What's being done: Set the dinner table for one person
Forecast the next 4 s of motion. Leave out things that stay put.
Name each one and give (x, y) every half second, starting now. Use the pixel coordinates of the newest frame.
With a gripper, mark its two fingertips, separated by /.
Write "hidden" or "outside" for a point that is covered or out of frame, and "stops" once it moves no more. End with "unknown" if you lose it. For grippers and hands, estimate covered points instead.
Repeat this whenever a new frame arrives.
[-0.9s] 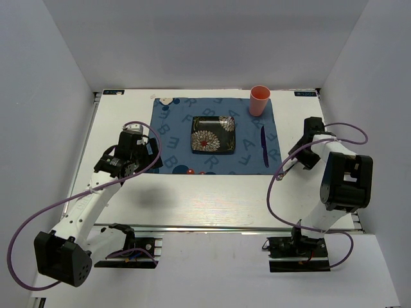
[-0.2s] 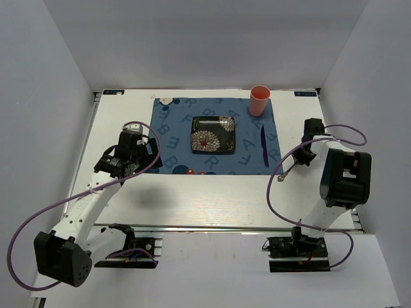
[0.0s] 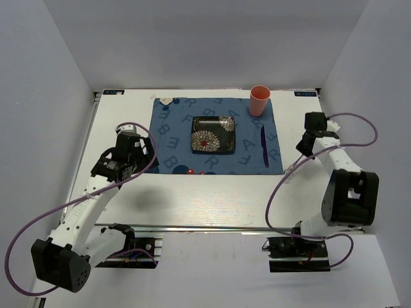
iridescent purple fork: (301, 157) (218, 145) (164, 148) stops
robot's left gripper: (133, 166)/(154, 160) (112, 166)/(132, 153) (110, 168)/(129, 154) (111, 167)/(131, 154) (112, 167)/(132, 154) (113, 166)/(133, 154) (112, 166)/(133, 154) (112, 166)/(132, 154) (109, 168)/(130, 155)
robot's right gripper: (305, 153)/(305, 153) (217, 133)/(217, 133) (164, 145)/(164, 145) (164, 143)/(164, 143) (164, 143)/(164, 143) (163, 143)/(163, 143) (162, 143)/(163, 144) (161, 141)/(169, 144) (221, 121)/(242, 123)

